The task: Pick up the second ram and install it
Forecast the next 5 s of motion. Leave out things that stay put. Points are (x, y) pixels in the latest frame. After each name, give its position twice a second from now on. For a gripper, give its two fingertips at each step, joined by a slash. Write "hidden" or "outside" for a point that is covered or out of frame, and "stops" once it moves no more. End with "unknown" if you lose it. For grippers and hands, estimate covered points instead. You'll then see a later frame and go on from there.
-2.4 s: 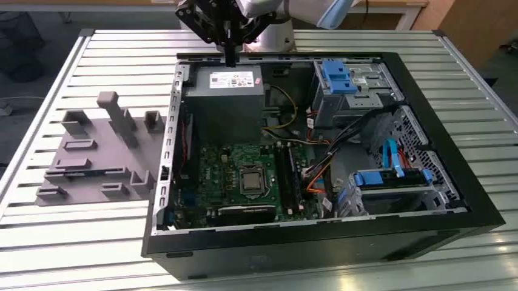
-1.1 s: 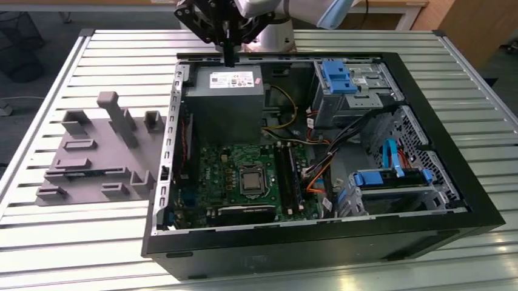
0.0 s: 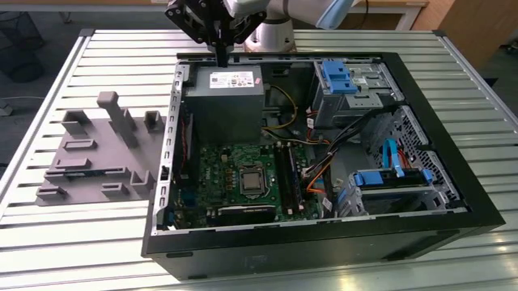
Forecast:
gripper: (221, 70)/(221, 70) (219, 70)/(219, 70) (218, 70)/(217, 70) (216, 70)/(216, 70) (214, 70)/(214, 70) (212, 71)/(212, 71) (210, 71)/(210, 71) (208, 71)/(208, 71) (206, 71)/(206, 71) stops

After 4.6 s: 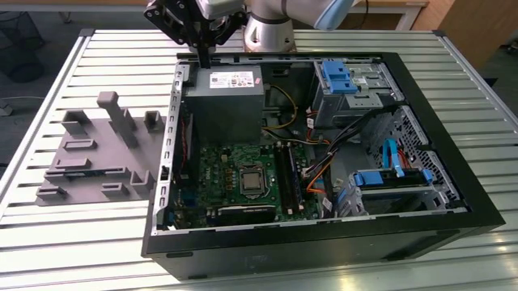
gripper: (204, 71)/(204, 71) (203, 72)/(202, 72) (201, 72)/(201, 72) (199, 72)/(199, 72) (198, 72)/(197, 72) (196, 73)/(195, 73) (194, 73)/(194, 73) (192, 73)/(192, 73) (190, 73)/(190, 73) stops

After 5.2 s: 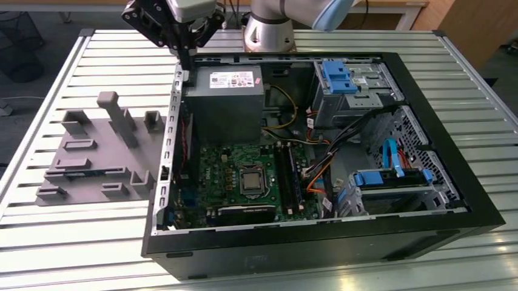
gripper: (186, 74)/(186, 74) (185, 74)/(184, 74) (183, 74)/(182, 74) (180, 75)/(179, 75) (177, 75)/(177, 75) (175, 75)/(175, 75) (174, 76)/(173, 76) (172, 76)/(172, 76) (171, 76)/(170, 76) stops

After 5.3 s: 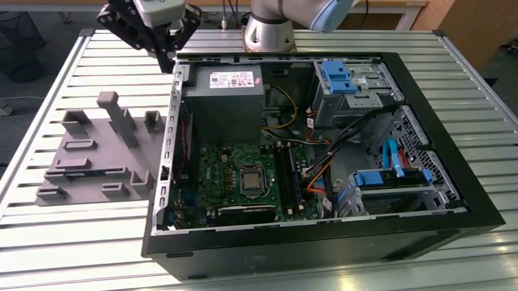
gripper: (166, 77)/(166, 77) (164, 77)/(164, 77) (162, 78)/(162, 78) (160, 78)/(159, 78) (158, 78)/(158, 78) (156, 79)/(156, 79) (154, 79)/(154, 79) (153, 79)/(152, 79) (151, 80)/(151, 80) stops

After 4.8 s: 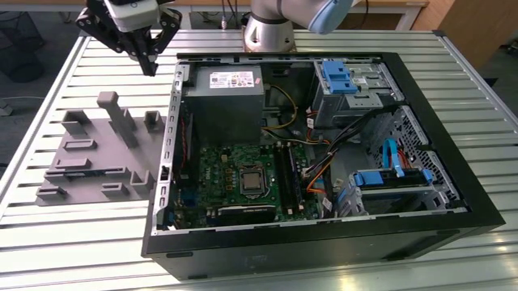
gripper: (148, 80)/(148, 80) (147, 80)/(146, 80) (145, 81)/(144, 81) (143, 81)/(143, 81) (140, 81)/(140, 81) (136, 82)/(136, 82) (132, 82)/(132, 82) (129, 82)/(129, 82) (127, 83)/(126, 83) (124, 83)/(124, 83) (121, 83)/(121, 83)

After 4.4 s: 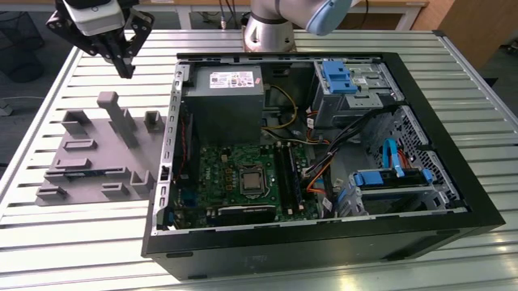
gripper: (125, 83)/(125, 83) (122, 83)/(122, 83) (119, 84)/(119, 84) (116, 84)/(116, 84) (113, 84)/(113, 84) (108, 85)/(108, 85) (102, 85)/(101, 85) (95, 88)/(95, 88) (91, 94)/(91, 94) (88, 97)/(88, 97) (77, 99)/(77, 99)

